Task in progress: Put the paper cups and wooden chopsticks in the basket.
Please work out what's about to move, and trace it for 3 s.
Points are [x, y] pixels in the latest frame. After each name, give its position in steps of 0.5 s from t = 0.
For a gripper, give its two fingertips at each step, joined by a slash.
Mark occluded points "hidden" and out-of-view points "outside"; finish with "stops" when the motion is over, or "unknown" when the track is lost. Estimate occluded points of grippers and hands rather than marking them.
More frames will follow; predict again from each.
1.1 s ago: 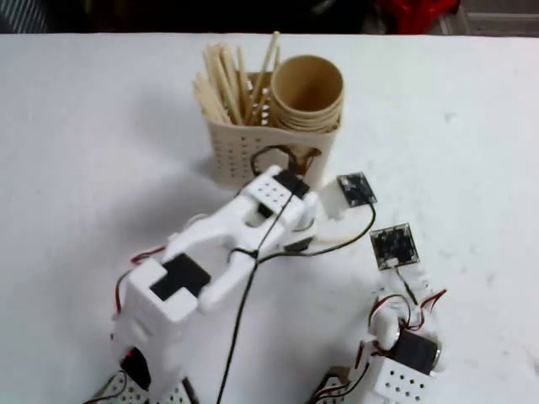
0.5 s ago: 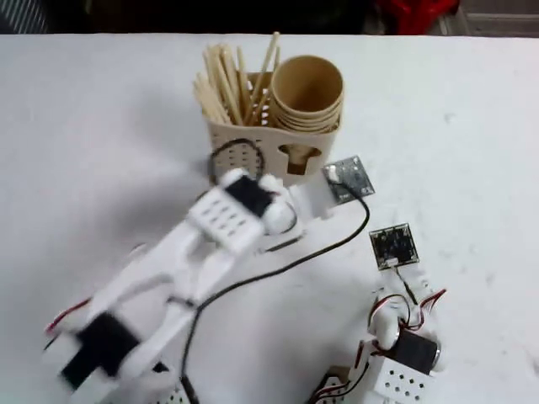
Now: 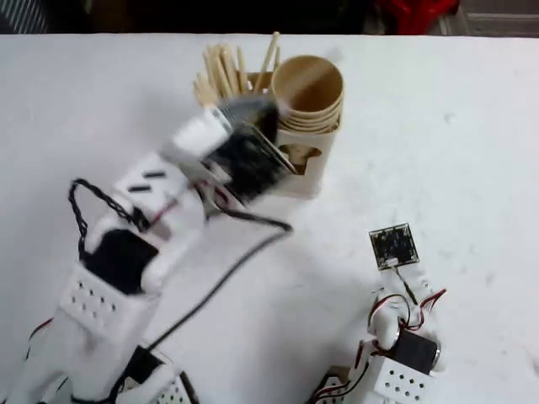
wooden chopstick: [288, 94] hidden hidden hidden [234, 87] stops
left gripper: [269, 98]/[277, 101] [236, 3]/[246, 4] [221, 57]/[234, 60] [206, 112]/[222, 115] [183, 164]/[202, 168] [148, 232]/[166, 233] [139, 268]/[158, 270]

